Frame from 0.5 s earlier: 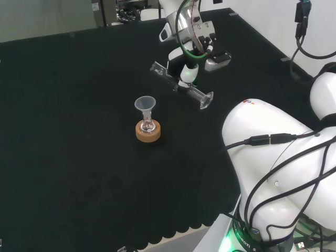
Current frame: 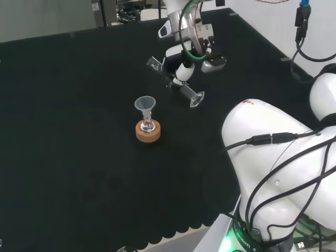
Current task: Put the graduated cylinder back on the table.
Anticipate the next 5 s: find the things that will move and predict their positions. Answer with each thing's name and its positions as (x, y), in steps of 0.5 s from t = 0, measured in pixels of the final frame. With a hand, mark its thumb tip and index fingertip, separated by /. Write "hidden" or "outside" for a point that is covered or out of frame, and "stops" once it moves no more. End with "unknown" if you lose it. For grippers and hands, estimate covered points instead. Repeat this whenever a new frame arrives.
clear glass graduated cylinder: (175, 82) (173, 78) (171, 74) (169, 70) (167, 69) (168, 70) (166, 70) (166, 72) (167, 74) stops
white and black robot hand: (173, 88)/(164, 76) (170, 84)/(163, 72) (167, 80)/(161, 69) (165, 76)/(160, 66) (163, 75)/(159, 65) (164, 76)/(160, 66) (162, 76)/(158, 66) (163, 77)/(158, 68) (163, 79)/(159, 70) (164, 80)/(157, 70) (165, 78)/(158, 65)

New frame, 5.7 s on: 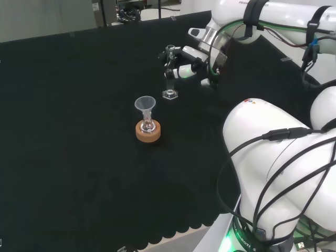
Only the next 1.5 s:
white and black robot hand: (167, 75)/(160, 57) (174, 70)/(167, 51) (185, 63)/(179, 42) (195, 51)/(192, 27)

